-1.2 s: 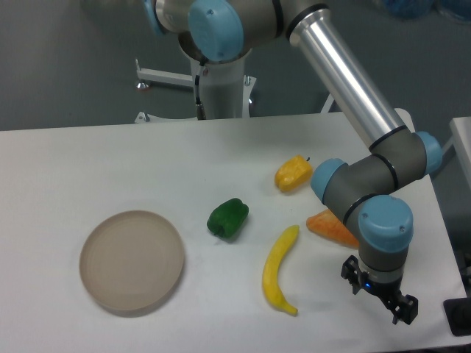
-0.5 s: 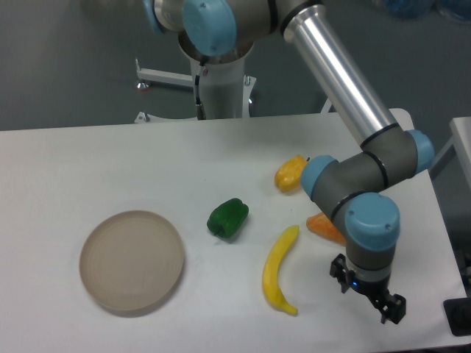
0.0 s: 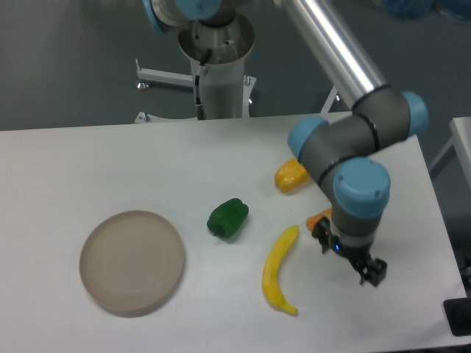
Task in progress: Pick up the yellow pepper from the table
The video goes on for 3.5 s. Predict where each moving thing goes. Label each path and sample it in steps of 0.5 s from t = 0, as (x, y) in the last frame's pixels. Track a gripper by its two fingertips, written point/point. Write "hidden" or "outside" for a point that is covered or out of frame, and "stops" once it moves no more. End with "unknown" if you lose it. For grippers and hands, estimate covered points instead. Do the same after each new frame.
yellow pepper: (293, 174) (293, 174) (293, 174) (292, 174) (291, 175) (292, 176) (295, 180) (299, 184)
gripper: (363, 281)/(328, 253) (338, 214)/(306, 187) (314, 175)/(288, 148) (309, 176)/(285, 150) (305, 176)/(282, 150) (304, 178)/(281, 152) (299, 172)/(290, 162) (305, 176)/(298, 168)

